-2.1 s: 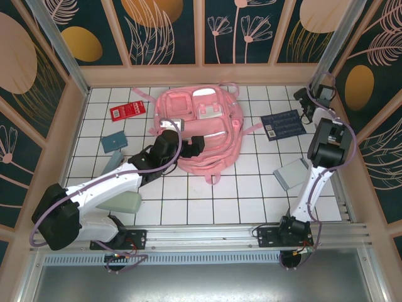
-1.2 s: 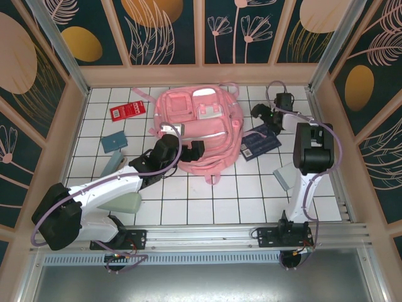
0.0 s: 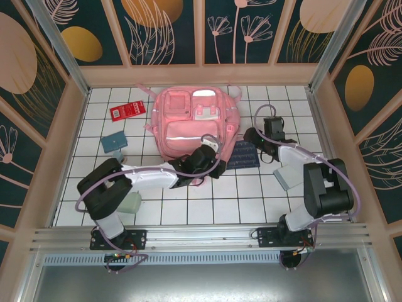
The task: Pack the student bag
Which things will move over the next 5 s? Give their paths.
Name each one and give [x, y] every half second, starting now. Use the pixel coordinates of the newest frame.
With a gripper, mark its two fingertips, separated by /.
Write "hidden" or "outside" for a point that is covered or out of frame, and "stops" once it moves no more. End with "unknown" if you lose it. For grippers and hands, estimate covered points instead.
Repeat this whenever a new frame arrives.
pink backpack: [195, 126] [194, 123] [192, 119] stops
navy blue book: [238, 155] [238, 155] [238, 155] [236, 158] [234, 161] [233, 164] [232, 163] [232, 162] [236, 156] [238, 152] [240, 154]
robot's left gripper: [219, 162]/[224, 164] [223, 167]/[225, 167] [210, 158]/[211, 158] [209, 156]/[211, 156] [209, 156]/[211, 156] [219, 146]/[221, 146] [234, 137]/[235, 138] [232, 142]/[234, 142] [229, 142]/[231, 142] [229, 136]/[232, 136] [229, 138]/[231, 138]
robot's right gripper: [248, 135]/[262, 142] [248, 142]/[257, 147] [238, 144]/[242, 146] [231, 134]/[234, 135] [230, 142]/[232, 142] [235, 152]/[237, 153] [233, 177]/[234, 178] [235, 179]/[235, 179] [253, 162]/[254, 162] [254, 162]/[255, 162] [257, 159]/[257, 160]

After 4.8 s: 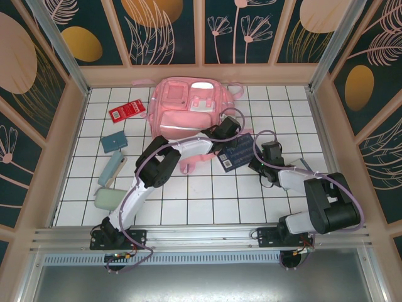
navy blue book: [238, 152] [243, 156] [252, 160] [252, 160] [252, 160] [251, 160] [247, 158] [246, 155] [247, 152] stops
robot's left gripper: [228, 136]/[231, 136] [228, 144]/[230, 144] [230, 155]/[234, 155] [225, 158]/[235, 159] [231, 160]/[240, 161] [232, 161]/[237, 162] [231, 158]/[232, 158] [229, 155]/[230, 155] [233, 159]/[234, 159] stops
robot's right gripper: [254, 161]/[255, 162] [262, 154]/[263, 154] [260, 147]/[264, 149] [262, 157]/[271, 164] [261, 161]/[270, 168] [258, 159]/[266, 166] [254, 159]/[260, 165] [252, 157]/[258, 163] [248, 153]/[252, 158] stops

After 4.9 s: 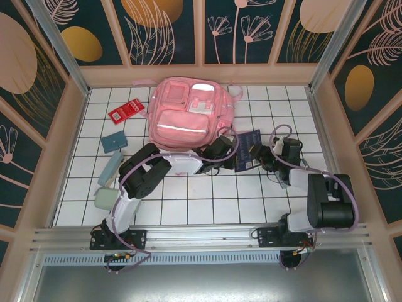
robot's left gripper: [233, 159]/[233, 159] [228, 156]/[229, 156] [227, 156]/[228, 156] [227, 156]/[229, 156] [226, 153]/[230, 154] [229, 153]/[235, 154] [229, 154]/[234, 154] [230, 151]/[236, 152] [229, 149]/[235, 150] [230, 152]/[236, 152] [229, 150]/[231, 150]
robot's right gripper: [249, 150]/[254, 155] [241, 160]/[246, 166] [251, 155]/[260, 164] [256, 150]/[268, 159] [253, 149]/[266, 157] [253, 150]/[266, 157] [255, 151]/[264, 156] [255, 151]/[264, 156] [254, 150]/[264, 156] [253, 150]/[262, 155] [251, 150]/[259, 155]

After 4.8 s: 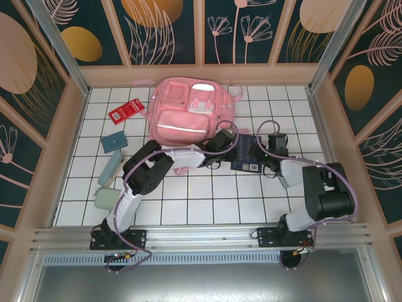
navy blue book: [247, 154] [246, 153] [245, 153] [246, 150] [251, 144] [253, 143] [253, 144] [254, 143] [254, 139] [255, 136] [258, 138]
robot's left gripper: [230, 152]/[233, 152] [226, 147]/[228, 147] [231, 151]/[233, 151] [229, 151]/[234, 151] [219, 134]/[228, 137] [203, 141]/[212, 147] [207, 143]/[207, 143] [221, 119]/[221, 119] [230, 95]/[230, 95] [217, 108]/[220, 109] [202, 137]/[209, 141]
robot's right gripper: [253, 150]/[261, 155] [247, 151]/[254, 156] [241, 150]/[246, 155] [245, 152]/[246, 153] [251, 143]/[252, 143] [252, 145]/[253, 146] [252, 145]/[253, 146] [251, 146]/[251, 146] [235, 145]/[235, 146] [243, 138]/[244, 139] [262, 142]/[262, 143]

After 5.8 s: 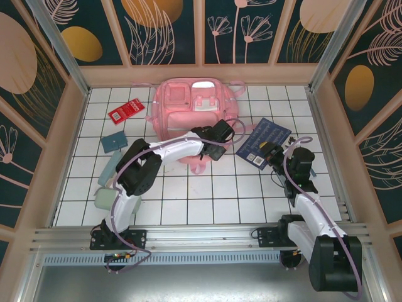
pink backpack: [195, 118] [195, 116] [200, 118] [200, 118] [200, 118] [200, 119] [200, 120] [203, 124] stops
navy blue book: [264, 143] [263, 145] [271, 146] [271, 147] [270, 148] [261, 146] [252, 145] [236, 130] [212, 120] hidden hidden
robot's left gripper: [207, 143]/[216, 151] [214, 140]/[214, 140] [234, 122]/[241, 124] [215, 141]/[222, 146] [215, 143]/[222, 148] [218, 144]/[218, 144] [218, 118]/[219, 118] [225, 106]/[226, 106] [230, 106]/[231, 106] [230, 103]/[231, 104] [230, 109]/[230, 109]
robot's right gripper: [262, 144]/[262, 145] [261, 146]/[262, 147] [268, 147]/[269, 148] [268, 148]/[269, 149] [268, 148]/[268, 149] [267, 148]/[267, 149] [250, 145]/[250, 146] [234, 129]/[235, 131] [222, 113]/[222, 114] [211, 99]/[214, 112] [217, 120]/[225, 133]

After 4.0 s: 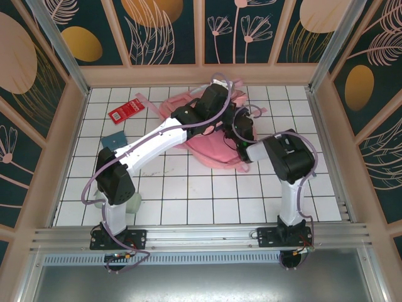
pale green case: [117, 201] [117, 201] [117, 201] [117, 201] [117, 201] [117, 201] [117, 201] [117, 201] [116, 203] [116, 196] [119, 192]
robot's left gripper: [230, 106]/[231, 106] [230, 103]/[231, 104] [230, 109]/[230, 109] [226, 118]/[227, 118] [213, 126]/[222, 127] [168, 120]/[191, 118] [128, 151]/[148, 139] [119, 187]/[132, 168] [116, 210]/[128, 189] [120, 208]/[130, 189] [125, 202]/[132, 190]
robot's right gripper: [222, 113]/[222, 114] [211, 99]/[213, 112] [217, 119]/[224, 133] [235, 129]/[247, 140] [246, 133]/[260, 142] [239, 138]/[253, 143] [231, 141]/[245, 144] stops

